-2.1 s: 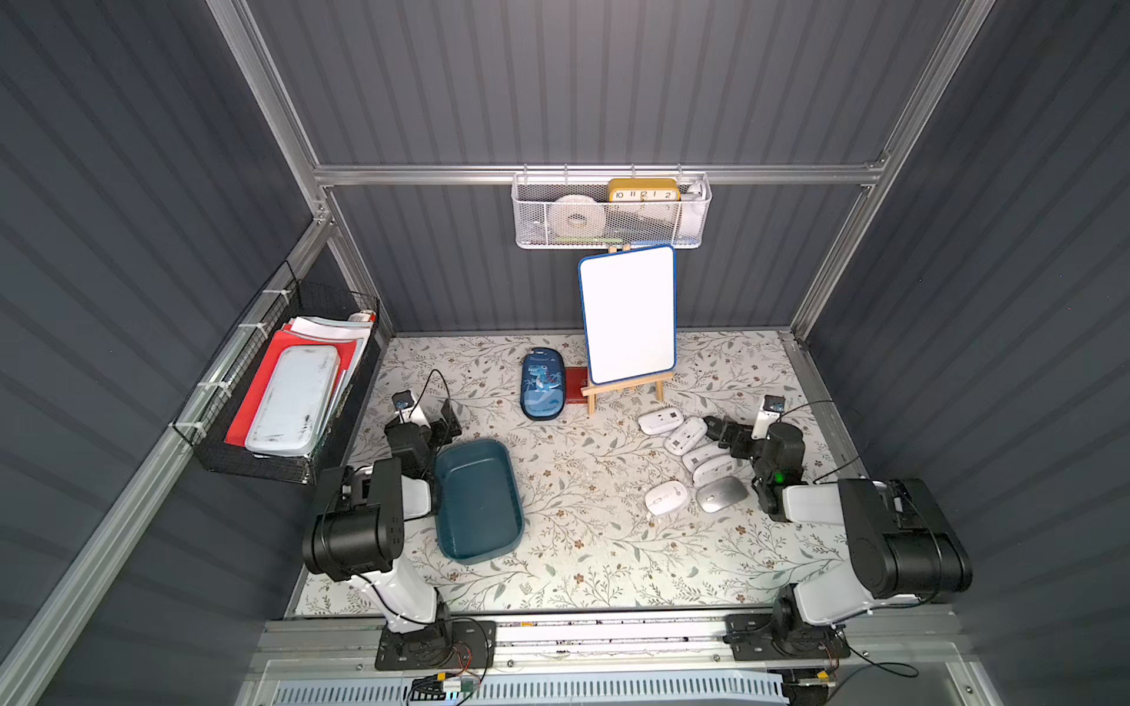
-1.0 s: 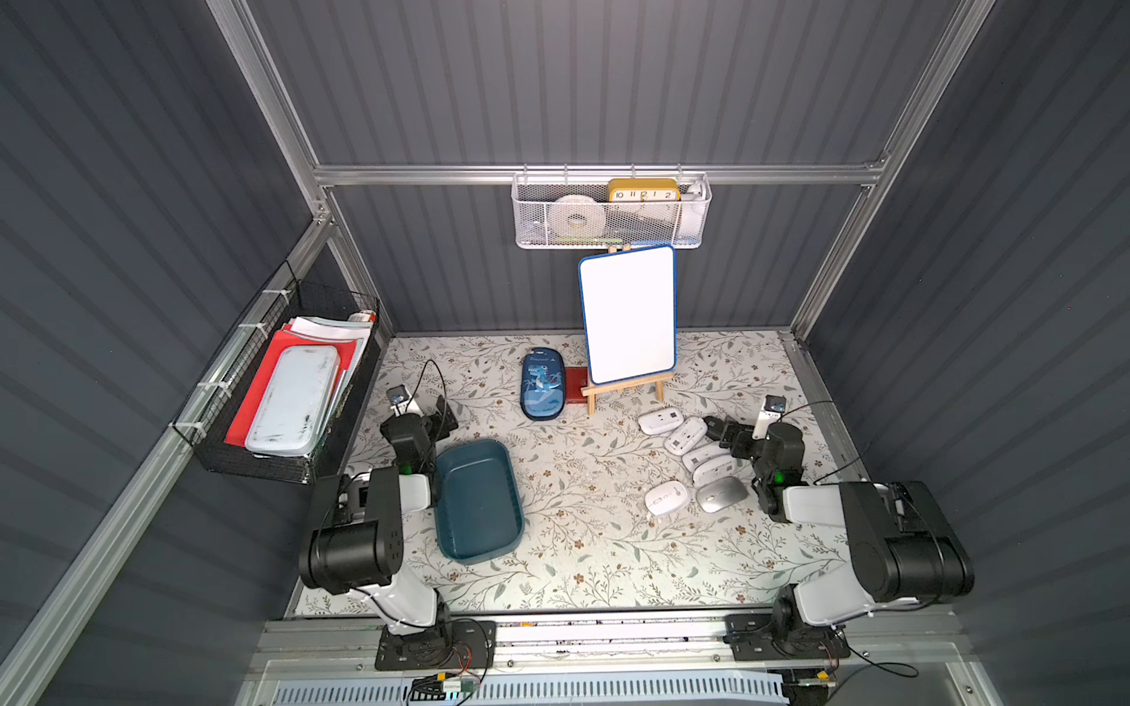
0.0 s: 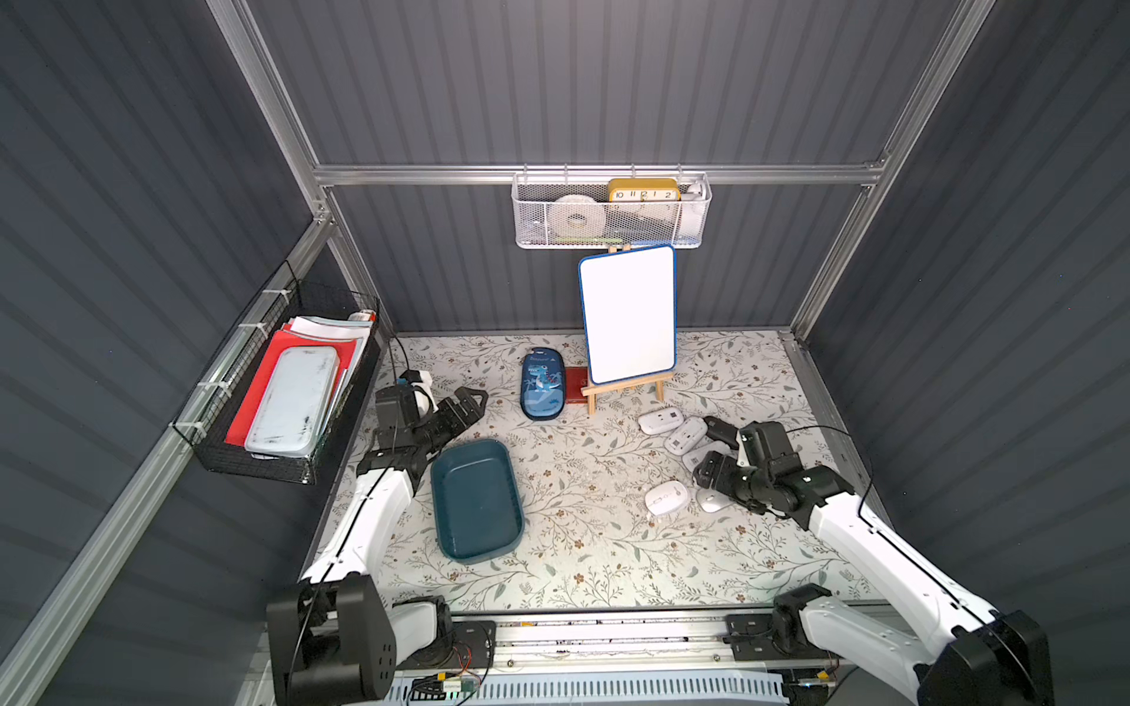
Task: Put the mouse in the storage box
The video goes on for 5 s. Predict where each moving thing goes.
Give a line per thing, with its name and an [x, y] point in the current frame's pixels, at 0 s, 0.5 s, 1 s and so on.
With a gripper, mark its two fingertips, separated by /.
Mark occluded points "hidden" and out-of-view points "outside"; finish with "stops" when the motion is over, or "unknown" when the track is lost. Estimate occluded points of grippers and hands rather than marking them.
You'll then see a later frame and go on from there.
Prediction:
white mouse: [666, 498] [666, 498] [664, 496] [664, 496] [662, 492] [657, 480] [642, 473] [638, 472] [630, 472] [618, 469] hidden
robot's left gripper: [456, 417]/[485, 397] [468, 423]/[500, 407] [470, 421]/[504, 409] [471, 421]/[504, 409] [472, 423]/[505, 411] [502, 430]/[530, 421] [604, 483]/[631, 489] [621, 477]/[639, 481] [630, 477]/[638, 479] [614, 473]/[623, 473] [497, 459]/[506, 452]
robot's right gripper: [695, 472]/[730, 488] [661, 503]/[700, 525] [646, 485]/[682, 511] [644, 484]/[681, 506] [655, 484]/[677, 496] [645, 463]/[666, 480] [634, 455]/[644, 478] [629, 460]/[638, 484] [628, 462]/[636, 486] [636, 446]/[658, 478] [688, 459]/[722, 482]

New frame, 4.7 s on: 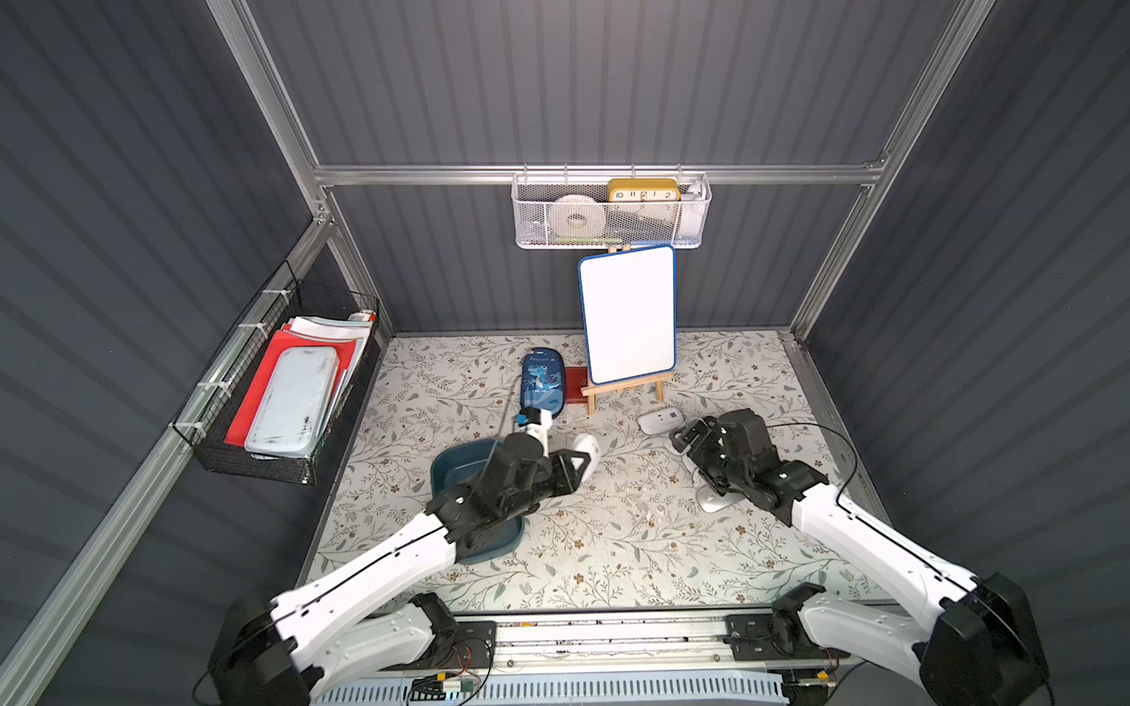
teal storage box: [477, 499] [477, 499] [481, 491] [485, 483] stops
white mouse: [584, 457] hidden hidden [507, 441] [507, 446] [505, 452] [505, 455] [505, 455] [505, 455] [505, 455] hidden
robot's left gripper: [576, 457]/[585, 456] [486, 467]/[495, 461] [488, 453]/[496, 448] [511, 444]/[518, 440] [504, 451]/[512, 446] [488, 452]/[515, 436] [467, 426]/[501, 407] [459, 418]/[497, 404] [462, 422]/[500, 408] [463, 421]/[501, 408] [512, 443]/[537, 433]
robot's right gripper: [670, 435]/[698, 464] [690, 463]/[726, 483] [702, 470]/[740, 488] [702, 469]/[740, 488] [702, 470]/[739, 489] [702, 470]/[739, 489] [706, 470]/[745, 490] [713, 487]/[751, 509] [704, 484]/[743, 509] [710, 488]/[738, 507] [714, 475]/[734, 495]

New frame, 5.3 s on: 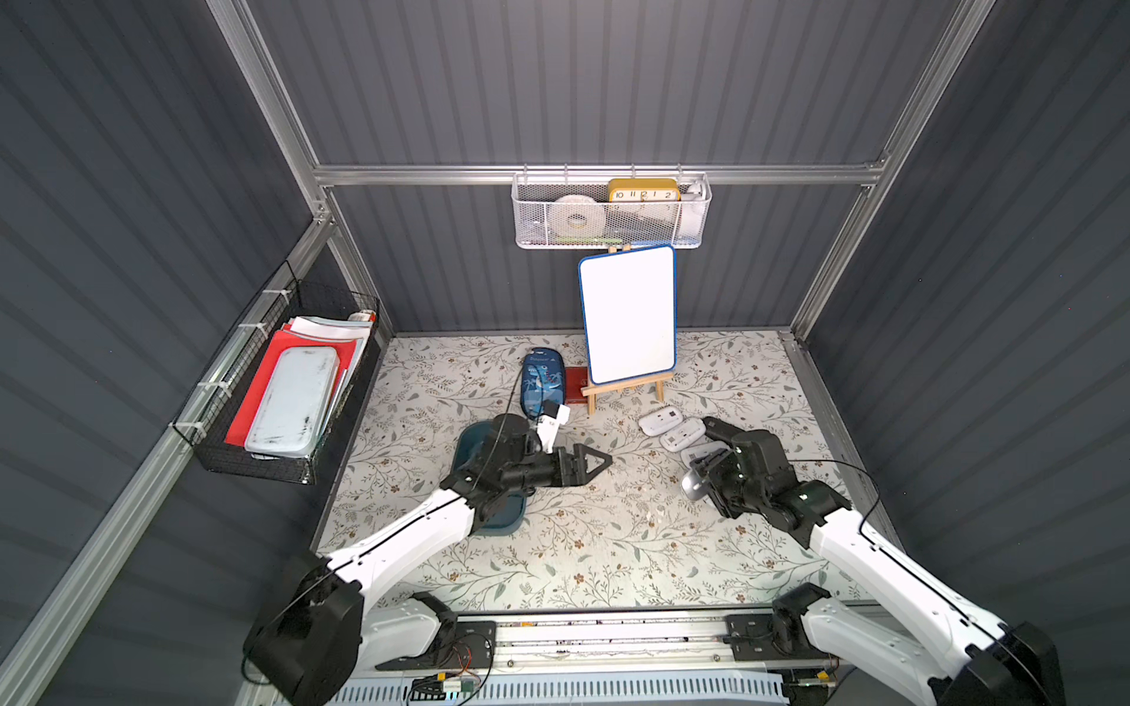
silver mouse: [703, 478] [670, 482] [662, 482] [585, 451] hidden hidden hidden [486, 477] [492, 477] stops
robot's left gripper: [585, 461]/[609, 461] [645, 483]/[662, 487] [655, 481]/[661, 482] [595, 460]/[602, 459] [507, 478]/[515, 473] [502, 491]/[510, 486] [491, 474]/[498, 469] [485, 480]/[489, 473] [488, 485]/[494, 468] [503, 490]/[511, 467] [508, 482]/[519, 459]
robot's right gripper: [692, 463]/[706, 486] [657, 463]/[669, 487] [655, 462]/[665, 486] [681, 444]/[702, 479] [711, 462]/[735, 496] stops

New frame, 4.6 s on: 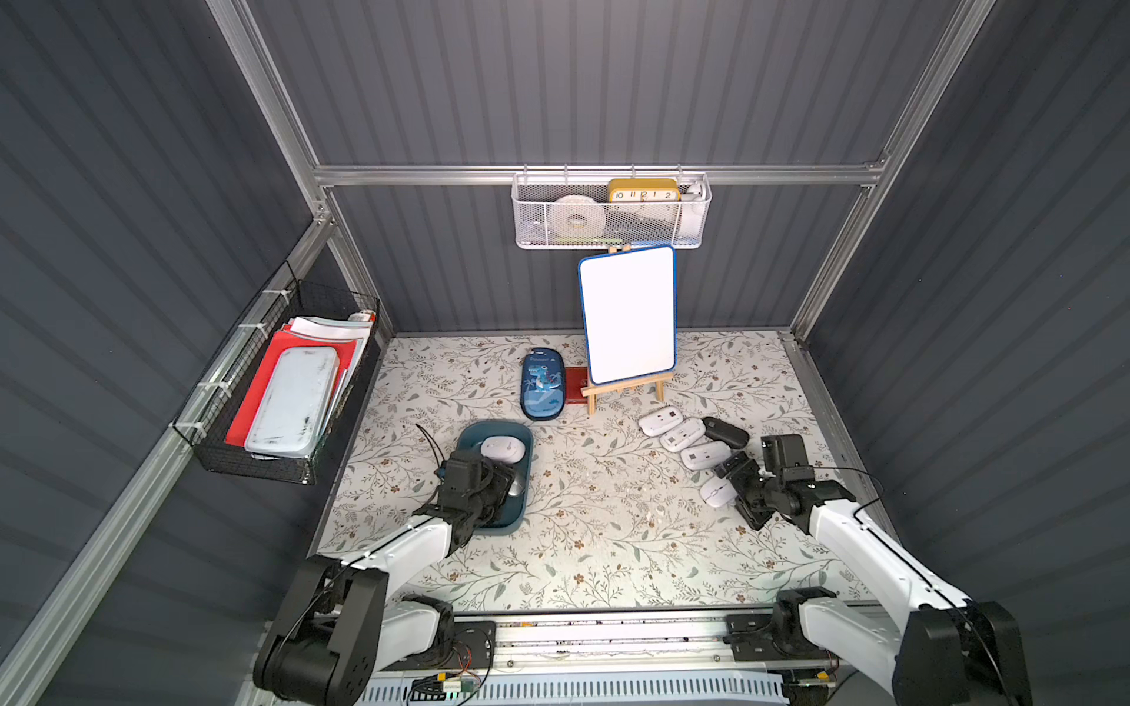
white mouse: [720, 491] [720, 491] [720, 491] [720, 491] [720, 491] [721, 492] [718, 489] [651, 497] [606, 506] [596, 503] [590, 496]
robot's left gripper: [504, 492]/[514, 468] [508, 479]/[519, 456] [493, 489]/[512, 459] [480, 455]/[506, 427] [478, 466]/[505, 437] [477, 469]/[506, 440] [507, 458]/[534, 437] [552, 453]/[575, 446] [581, 476]/[604, 475] [579, 487]/[598, 485] [586, 488]/[592, 487]
robot's right gripper: [714, 469]/[736, 503] [712, 469]/[735, 503] [717, 476]/[743, 510] [723, 472]/[755, 503] [706, 476]/[739, 502] [709, 481]/[734, 497] [705, 470]/[728, 483] [639, 507]/[651, 487] [596, 534]/[602, 505] [586, 521]/[595, 493] [583, 514]/[594, 487]

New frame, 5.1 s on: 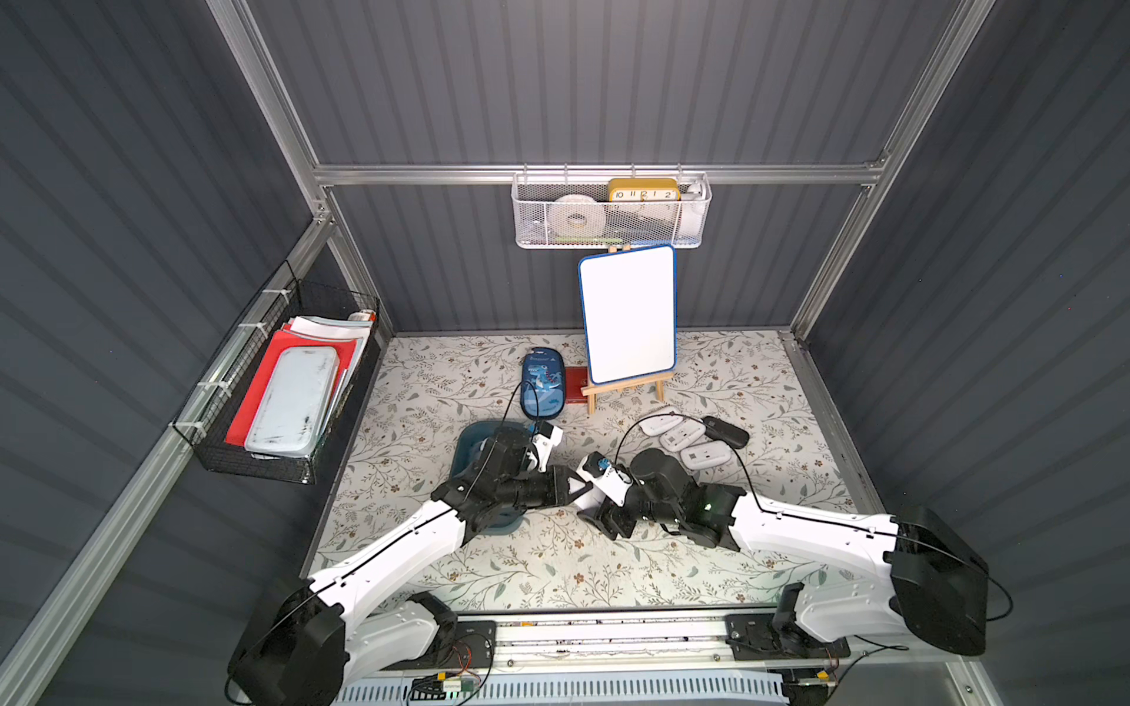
teal storage box: [487, 477] [487, 477] [491, 477] [494, 477] [507, 475] stops
white mouse: [588, 494] [516, 455] [501, 487] [507, 482] [521, 480] [524, 488] [518, 496] stops
robot's left gripper: [582, 486]/[589, 485] [502, 447]/[509, 443] [493, 479]/[500, 473] [499, 474]/[511, 467] [520, 474]/[527, 469] [507, 490]/[532, 467] [493, 491]/[522, 464] [482, 464]/[515, 438] [477, 449]/[512, 426] stops
robot's right gripper: [580, 514]/[594, 483] [607, 502]/[635, 469] [631, 502]/[661, 474] [634, 504]/[664, 477] [635, 504]/[666, 479] [636, 503]/[667, 479] [641, 489]/[677, 471] [671, 469]/[713, 468] [703, 433]/[741, 454] [695, 444]/[723, 468] [694, 443]/[721, 468]

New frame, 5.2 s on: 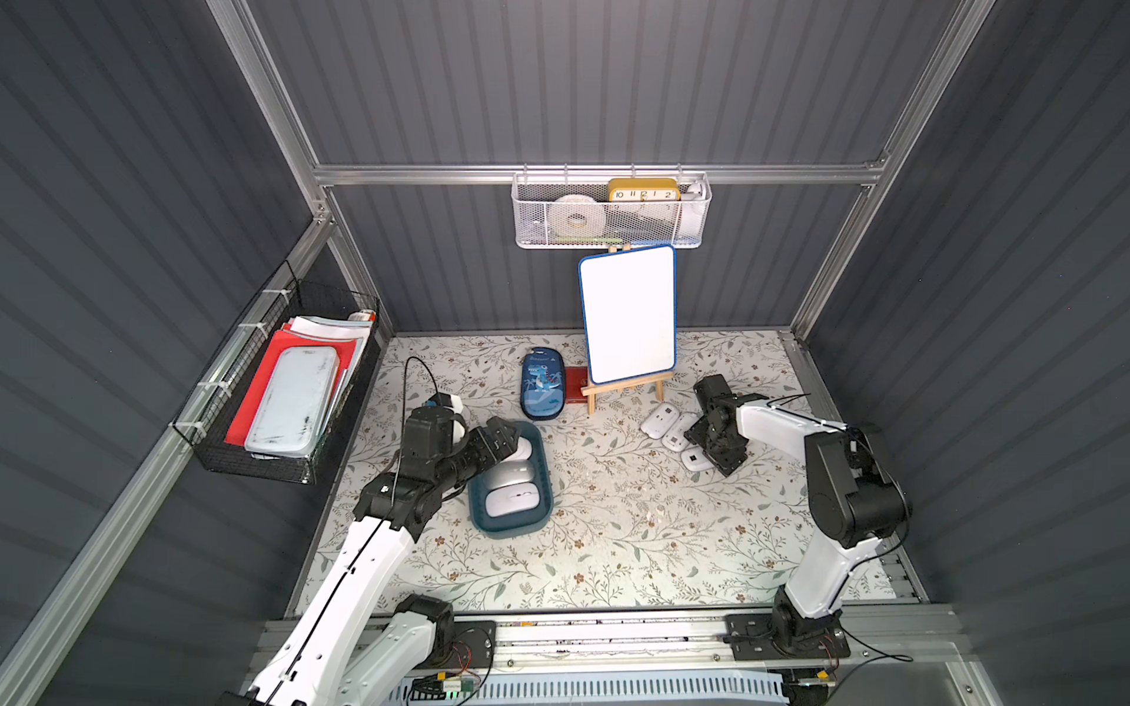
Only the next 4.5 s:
white mouse: [704, 455] [697, 460] [669, 458] [637, 460] [627, 465] [616, 462] hidden hidden hidden hidden
robot's left gripper: [481, 450]/[516, 429] [493, 449]/[526, 430] [564, 462]/[589, 457] [611, 478]/[635, 477] [621, 473]/[627, 472] [594, 466]/[602, 464] [525, 469]/[534, 463] [499, 479]/[507, 474] [482, 482]/[517, 469] [513, 448]/[556, 429]
robot's right gripper: [696, 444]/[720, 467] [701, 453]/[719, 470] [675, 440]/[689, 457] [629, 443]/[642, 460] [622, 448]/[636, 464] [633, 438]/[662, 461] [689, 448]/[720, 473] [698, 456]/[729, 481] stops

